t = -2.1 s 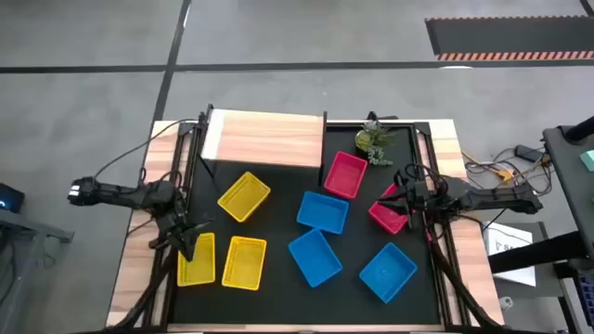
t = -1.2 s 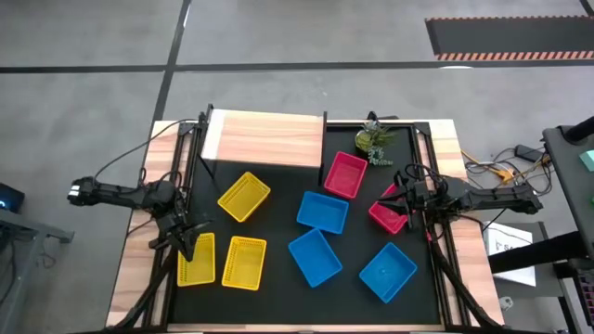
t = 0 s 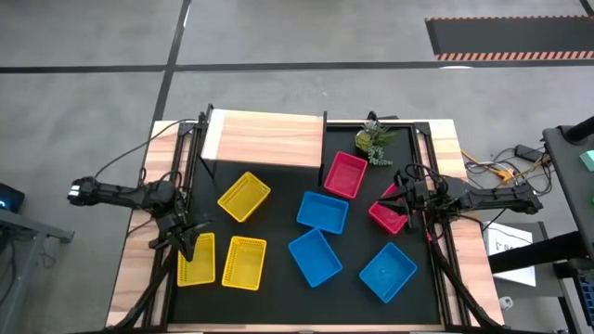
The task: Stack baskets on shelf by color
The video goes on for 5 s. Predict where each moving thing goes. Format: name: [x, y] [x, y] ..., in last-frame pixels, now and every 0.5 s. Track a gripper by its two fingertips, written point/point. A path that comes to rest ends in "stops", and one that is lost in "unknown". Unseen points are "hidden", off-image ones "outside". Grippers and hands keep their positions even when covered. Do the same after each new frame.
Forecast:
left gripper: [213, 221]/[213, 223] [208, 219]/[208, 221] [200, 209]/[200, 212] [204, 211]/[204, 213] [202, 202]/[202, 205] [202, 194]/[202, 197] [206, 186]/[206, 189] [208, 188]/[208, 192] [205, 197]/[205, 200] stops
right gripper: [377, 202]/[377, 200] [379, 191]/[379, 189] [381, 189]/[381, 187] [382, 187]/[382, 186] [376, 190]/[376, 188] [364, 206]/[363, 204] [343, 240]/[342, 238] [322, 261]/[320, 257] [318, 266]/[324, 255] [320, 266]/[330, 256] [321, 265]/[336, 257]

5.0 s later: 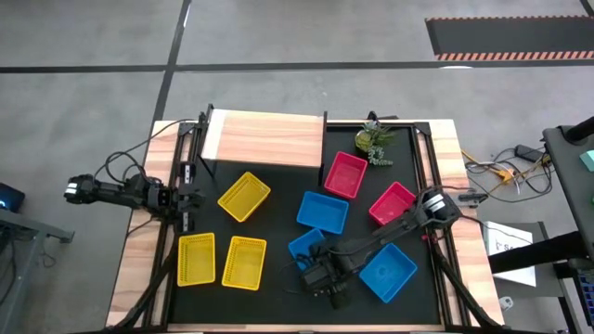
blue plastic basket: [315, 258] [315, 257] [307, 251] [296, 205] [294, 165] [297, 148] [299, 135] stops
left gripper: [206, 196]/[206, 199] [206, 196]/[206, 199] [205, 196]/[205, 199] [205, 196]/[205, 199] [205, 196]/[205, 199] [205, 196]/[205, 199] [205, 196]/[205, 199] [205, 196]/[205, 199] [205, 196]/[205, 199] [219, 192]/[219, 195] [252, 183]/[252, 186]
right gripper: [321, 265]/[336, 257] [330, 261]/[335, 258] [325, 253]/[328, 252] [315, 208]/[318, 207] [312, 170]/[315, 169] [313, 153]/[316, 152] [313, 139]/[317, 139] [312, 141]/[319, 141] [310, 142]/[322, 142] [311, 153]/[324, 150] [315, 184]/[323, 173]

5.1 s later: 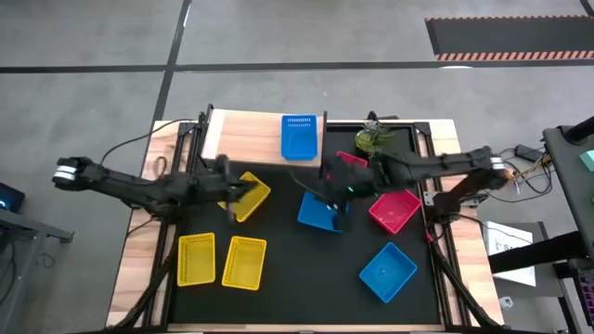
left gripper: [258, 182]/[258, 185] [282, 183]/[282, 185] [282, 163]/[282, 166] [280, 146]/[280, 148] [283, 137]/[283, 140] [271, 149]/[271, 152] [250, 190]/[250, 193] [246, 238]/[246, 241] [244, 268]/[240, 272] [240, 270]/[226, 270] [237, 270]/[221, 269]
right gripper: [316, 190]/[323, 177] [336, 212]/[338, 196] [346, 212]/[348, 196] stops

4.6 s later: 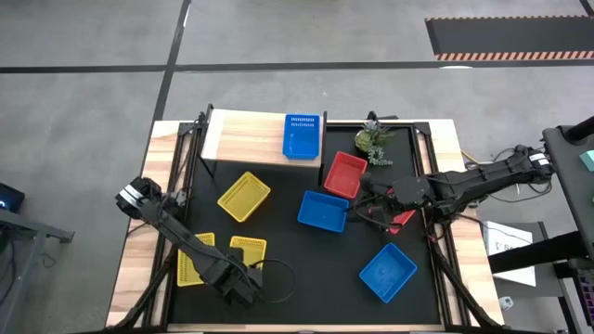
yellow plastic basket: [244, 263] [244, 263] [244, 262] [247, 263] [260, 267] [273, 272] [262, 255] [251, 239] [252, 211] [256, 169] [257, 138]
left gripper: [239, 270]/[223, 270] [236, 269]/[220, 268] [231, 268]/[221, 267] [229, 267]/[226, 267] [242, 272]/[239, 272] [255, 276]/[252, 276] [244, 260]/[241, 260] [232, 243]/[230, 243] [234, 216]/[232, 216] [238, 174]/[235, 174] [240, 143]/[237, 143]

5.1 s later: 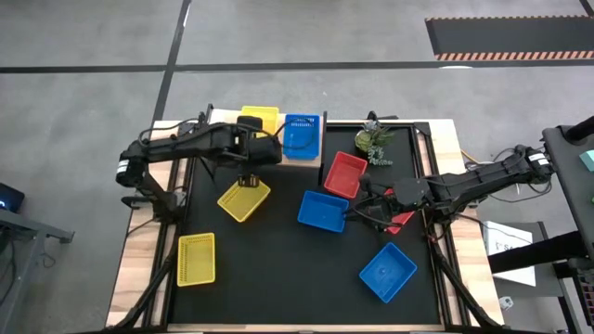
left gripper: [240, 138]/[238, 138] [242, 138]/[240, 138] [244, 138]/[241, 138] [245, 139]/[242, 139] [246, 139]/[243, 139] [249, 140]/[244, 140] [253, 141]/[240, 140] [252, 139]/[238, 138] [249, 151]/[233, 150] [250, 157]/[234, 156] [253, 157]/[237, 157]

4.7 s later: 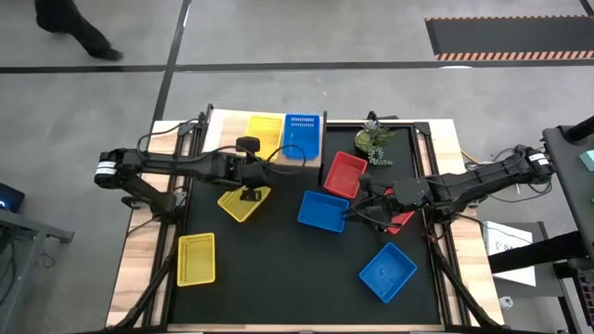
left gripper: [252, 156]/[237, 155] [253, 157]/[237, 158] [254, 159]/[238, 160] [251, 179]/[236, 180] [237, 200]/[223, 196] [232, 209]/[218, 202] [232, 208]/[218, 200] [233, 204]/[220, 195] [234, 201]/[222, 192] [229, 196]/[224, 192] [227, 194]/[226, 192]

